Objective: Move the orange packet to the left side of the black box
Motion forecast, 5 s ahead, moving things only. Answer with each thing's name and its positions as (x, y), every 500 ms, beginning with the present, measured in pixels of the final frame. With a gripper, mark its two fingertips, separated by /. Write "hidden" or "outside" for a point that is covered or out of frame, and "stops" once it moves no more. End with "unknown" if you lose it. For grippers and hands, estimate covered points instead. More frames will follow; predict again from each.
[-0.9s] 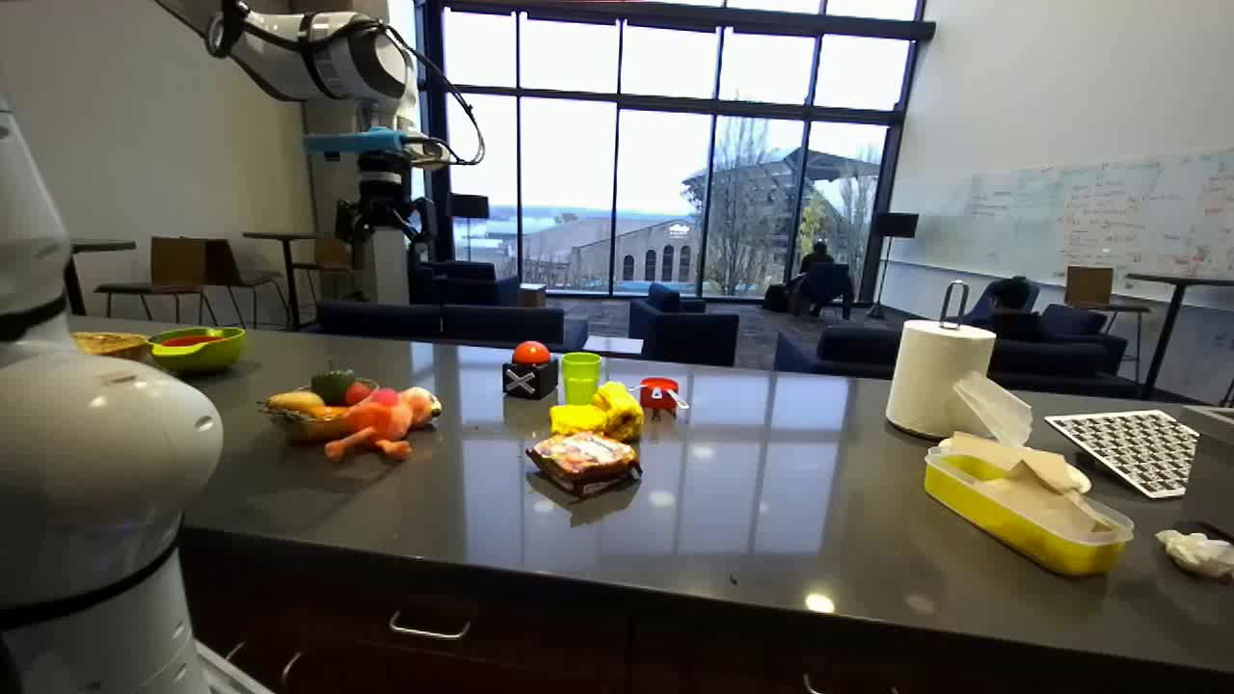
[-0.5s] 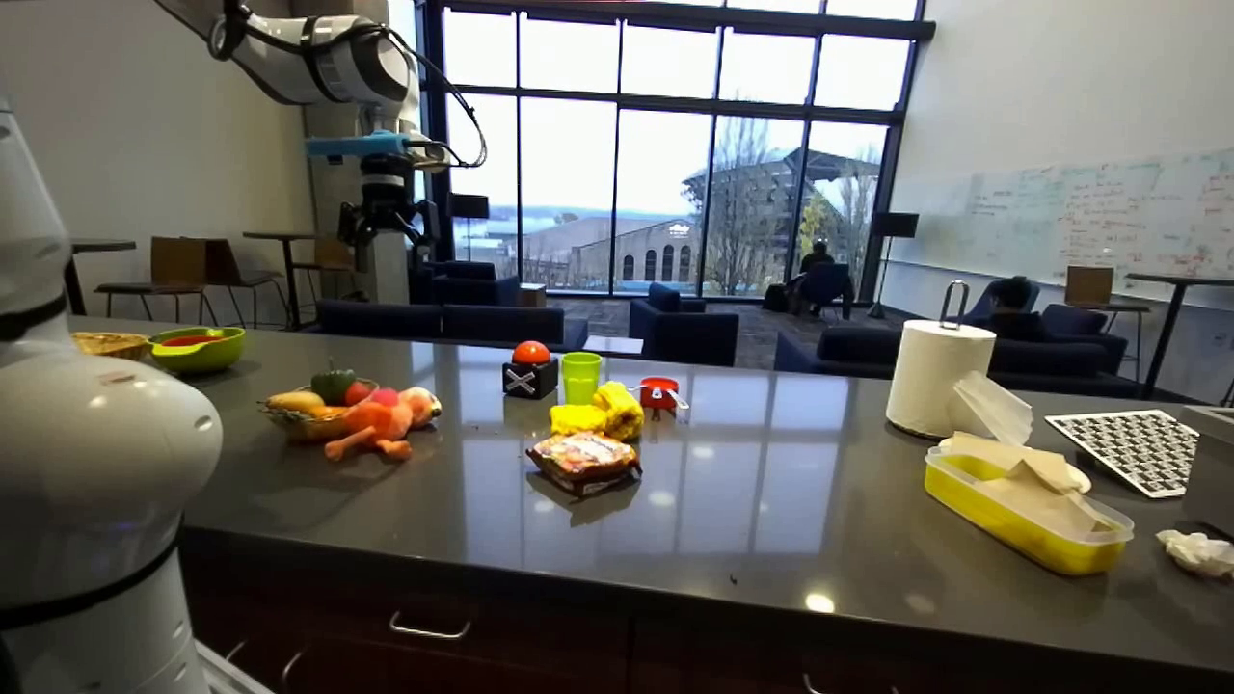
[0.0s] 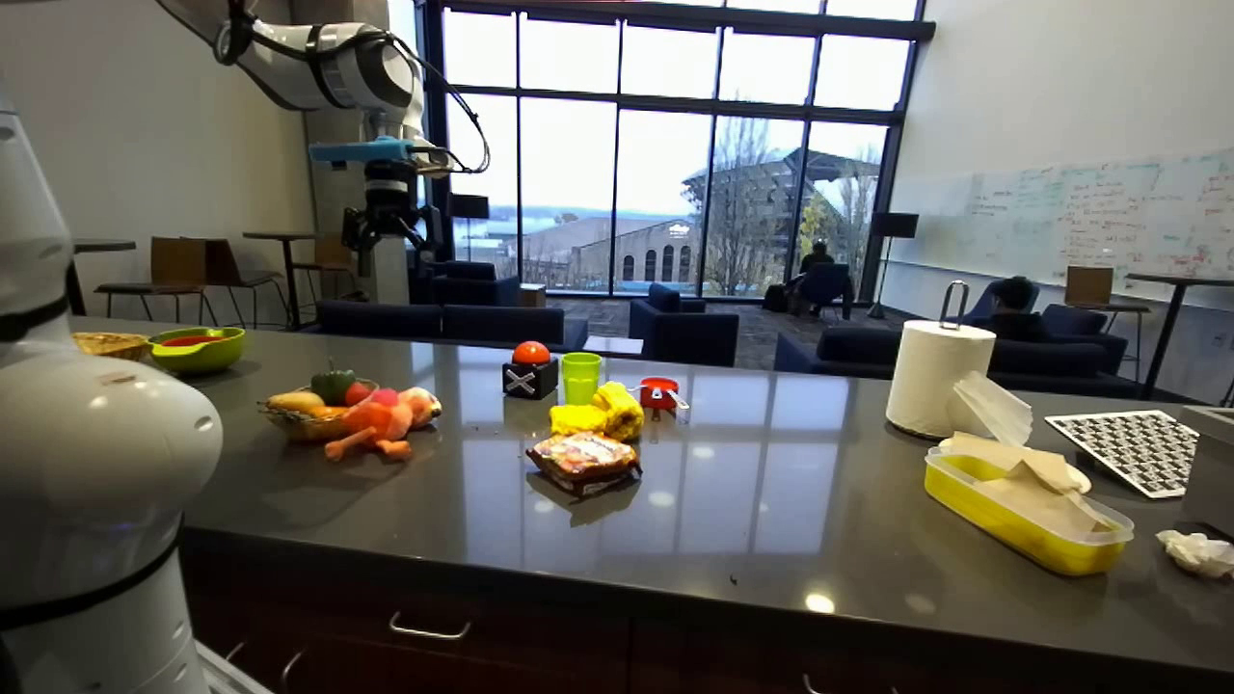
orange snack packet: (584, 461) (584, 461) (584, 461) (584, 461) (584, 461) (584, 461) (582, 460) (578, 460) (573, 459) (555, 440) (536, 418)
robot gripper: (364, 276)/(428, 270) (395, 299)/(453, 293) (427, 339)/(483, 333) (449, 380)/(505, 371) (481, 411)/(534, 400) (509, 432)/(556, 421) (523, 441)/(561, 432) (532, 441)/(556, 435) (541, 441)/(552, 439) (525, 416)/(534, 413) (506, 386)/(514, 382)

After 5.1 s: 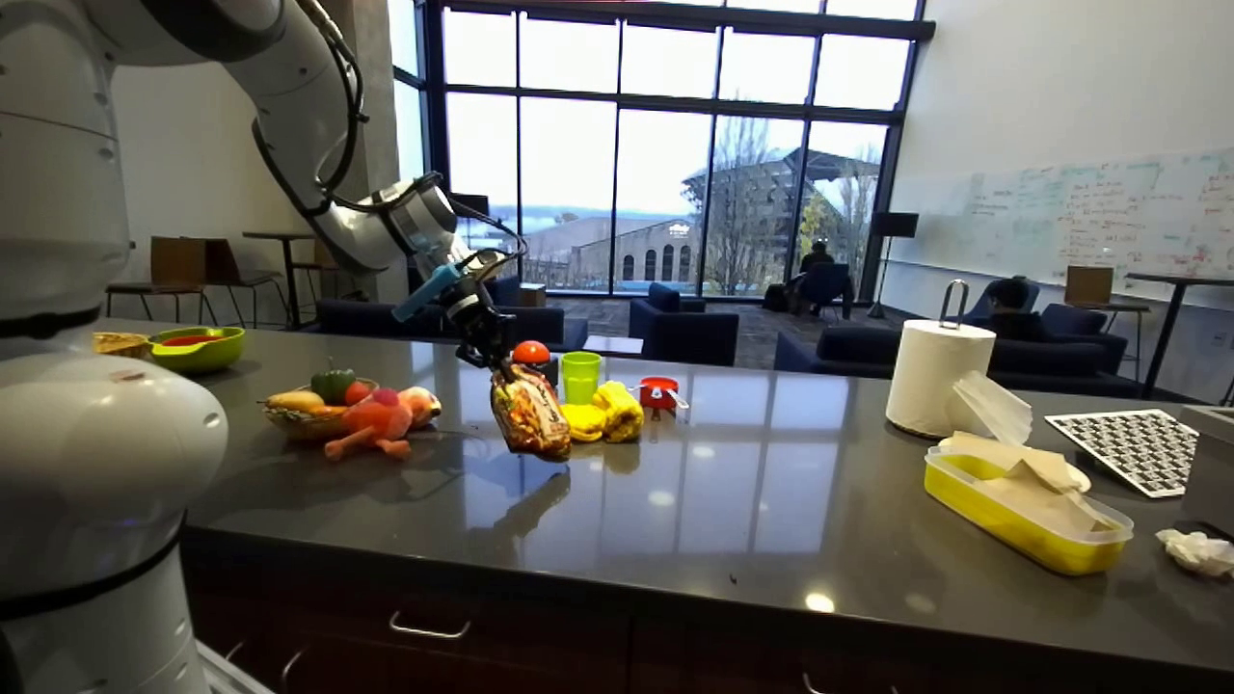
orange snack packet: (530, 413) (510, 383) (490, 356) (477, 351) (464, 346) (459, 353) (456, 364) (459, 373) (462, 378) stops
robot gripper: (501, 378)/(509, 374) (479, 353)/(486, 349) (458, 331)/(465, 327) (448, 328)/(456, 324) (438, 325)/(446, 321) (433, 332)/(441, 328) (430, 343)/(437, 339) (428, 355)/(435, 351) (420, 363)/(438, 352) (404, 364)/(438, 345) (407, 353)/(448, 333)

